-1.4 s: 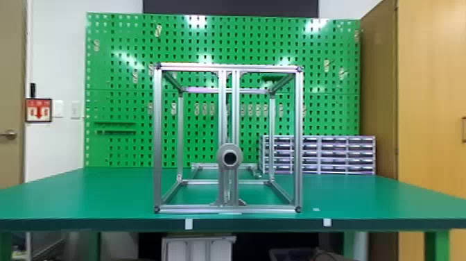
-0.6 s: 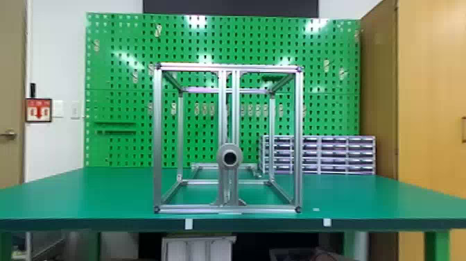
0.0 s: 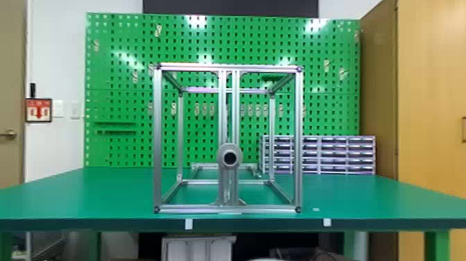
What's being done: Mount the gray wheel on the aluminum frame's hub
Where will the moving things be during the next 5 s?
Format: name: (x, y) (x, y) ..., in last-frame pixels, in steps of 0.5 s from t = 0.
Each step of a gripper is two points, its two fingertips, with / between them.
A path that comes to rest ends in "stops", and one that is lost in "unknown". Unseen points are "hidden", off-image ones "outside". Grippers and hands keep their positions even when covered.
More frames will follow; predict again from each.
gray five-spoke wheel: (264, 260) (252, 238) (241, 217) (230, 194) (226, 175) (221, 165) (220, 163) (225, 165) (229, 167) (233, 170) (234, 171)
robot's left gripper: outside outside outside outside outside outside outside outside outside (141, 252)/(181, 242) (148, 227)/(184, 211)
robot's right gripper: outside outside (314, 230)/(320, 231) (294, 194)/(300, 195) (299, 178)/(305, 179) (288, 172)/(293, 173) (289, 170)/(295, 172) (292, 172)/(298, 173) (296, 174)/(301, 175) (298, 177)/(304, 178) (299, 178)/(305, 180)

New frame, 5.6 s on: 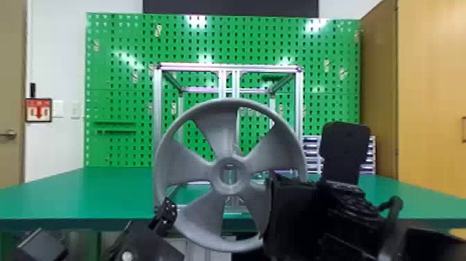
gray five-spoke wheel: (230, 174) (228, 175) (227, 175) (225, 176) (224, 174) (226, 170) (228, 166) (230, 163) (231, 160) stops
robot's left gripper: (144, 215)/(174, 195) (149, 198)/(171, 184) (152, 199)/(174, 186) (160, 193)/(173, 186) (158, 187)/(168, 181) (161, 180)/(172, 175) (164, 173)/(175, 168) (168, 171)/(178, 166) (170, 168)/(181, 163) (170, 167)/(181, 162) (170, 163)/(181, 159)
robot's right gripper: (295, 180)/(301, 181) (292, 181)/(298, 182) (290, 181)/(296, 182) (290, 181)/(296, 182) (290, 182)/(296, 183) (289, 181)/(294, 182) (288, 178)/(293, 179) (288, 167)/(293, 168) stops

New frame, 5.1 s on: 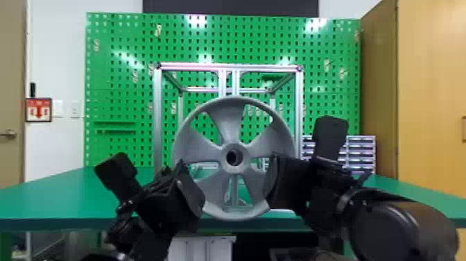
robot's left gripper: (170, 163)/(181, 158) (167, 162)/(178, 158) (164, 159)/(176, 155) (161, 162)/(173, 158) (160, 159)/(171, 155) (160, 158)/(171, 154) (160, 160)/(171, 156) (158, 160)/(169, 156) (158, 161)/(173, 157) (150, 168)/(179, 159) (143, 174)/(180, 161)
robot's right gripper: (290, 168)/(295, 169) (290, 170)/(295, 171) (291, 170)/(295, 171) (288, 172)/(293, 174) (289, 173)/(294, 174) (289, 174)/(293, 175) (288, 175)/(292, 176) (284, 175)/(288, 176) (281, 174)/(293, 177) (279, 174)/(304, 180) (274, 172)/(313, 182)

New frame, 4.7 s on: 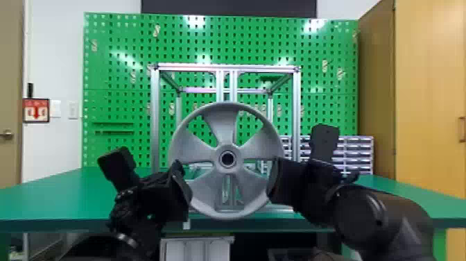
robot's left gripper: (142, 173)/(177, 161) (144, 174)/(181, 161) (152, 170)/(189, 158) (142, 172)/(182, 162) (119, 184)/(163, 176) (100, 206)/(147, 200) (83, 232)/(131, 231) outside outside outside outside
robot's right gripper: (276, 173)/(310, 181) (274, 172)/(313, 182) (271, 171)/(310, 181) (274, 169)/(315, 179) (285, 186)/(330, 198) (303, 212)/(351, 225) (326, 251)/outside outside outside outside outside

